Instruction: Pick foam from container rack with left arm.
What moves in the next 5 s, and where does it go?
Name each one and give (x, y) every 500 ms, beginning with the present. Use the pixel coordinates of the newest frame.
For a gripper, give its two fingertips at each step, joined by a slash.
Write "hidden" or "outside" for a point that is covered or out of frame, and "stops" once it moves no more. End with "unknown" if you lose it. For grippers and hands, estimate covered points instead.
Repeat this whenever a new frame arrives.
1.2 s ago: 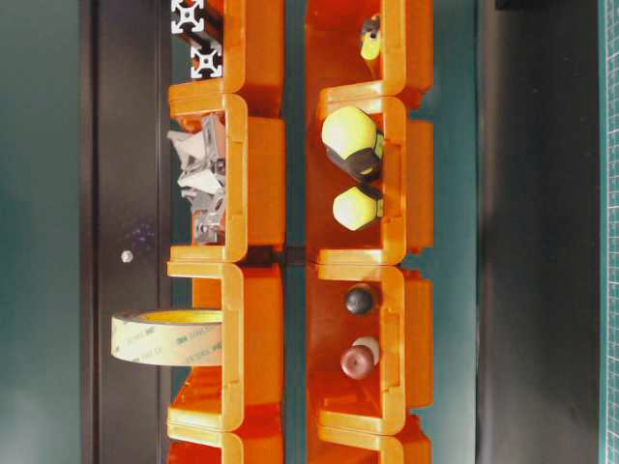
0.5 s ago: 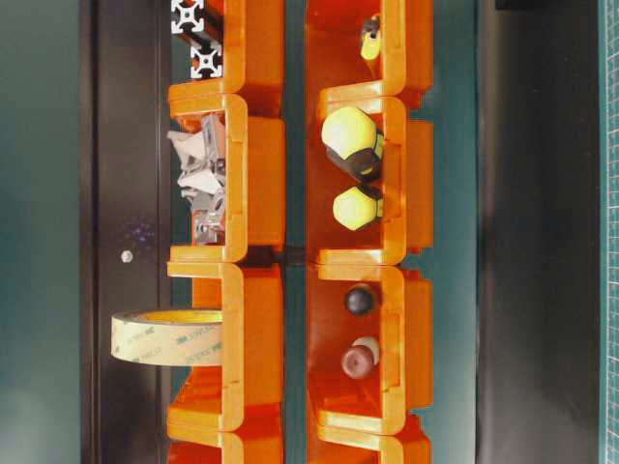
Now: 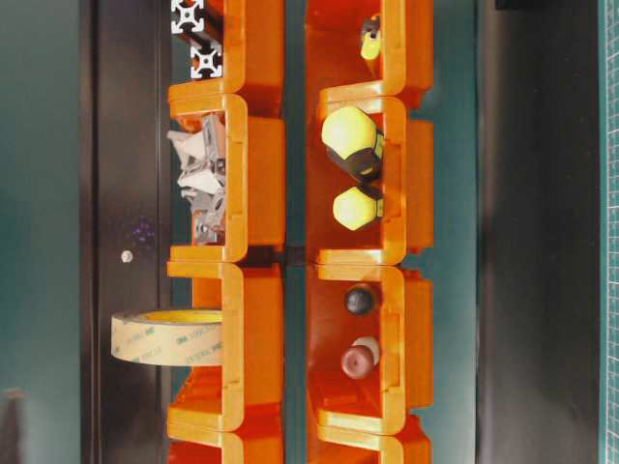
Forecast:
roll of 3M foam tape: (184, 337) (184, 337) (184, 336) (164, 332) (116, 323) hidden (53, 309) (204, 302) (392, 292) (426, 287) (500, 222)
black two-finger gripper: (14, 392)/(104, 460) (28, 332)/(118, 371) (64, 307)/(146, 350) (72, 292)/(139, 333) (41, 293)/(81, 321) outside outside outside (311, 277)/(464, 235) (362, 266)/(489, 240) (400, 255)/(489, 252)

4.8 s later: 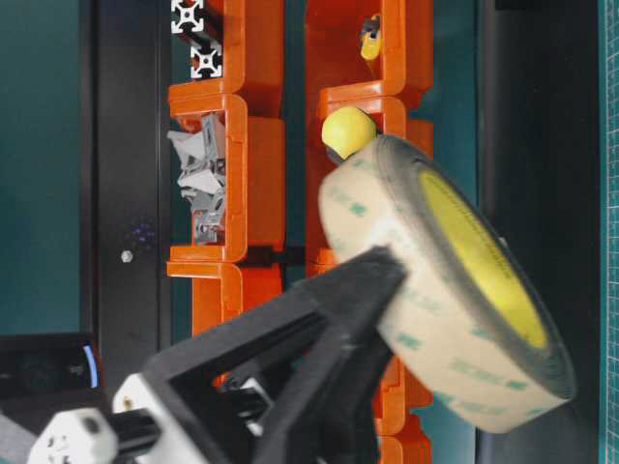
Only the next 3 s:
roll of 3M foam tape: (447, 284) (577, 131) hidden hidden hidden hidden hidden
black two-finger gripper: (393, 259)/(503, 244) (410, 248)/(469, 264) (414, 245)/(462, 268) (412, 244)/(462, 268) (254, 330)/(342, 324) (129, 453)/(152, 459) outside

